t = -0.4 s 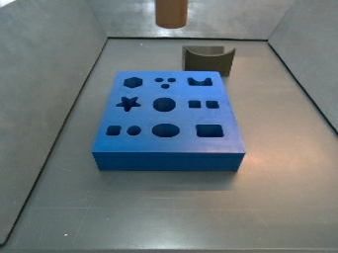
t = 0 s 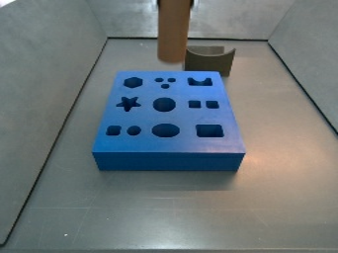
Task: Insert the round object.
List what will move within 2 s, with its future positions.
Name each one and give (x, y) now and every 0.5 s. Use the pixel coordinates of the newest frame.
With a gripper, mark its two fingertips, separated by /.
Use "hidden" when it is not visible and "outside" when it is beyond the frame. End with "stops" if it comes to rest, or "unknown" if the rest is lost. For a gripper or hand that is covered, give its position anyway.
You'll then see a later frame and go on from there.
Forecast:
brown cylinder: (173, 24) (169, 53) (166, 76) (165, 88) (164, 98)
robot gripper: (158, 8)/(192, 9) (154, 48)/(186, 49) (151, 70)/(182, 71) (151, 83)/(180, 84) (151, 94)/(178, 95)

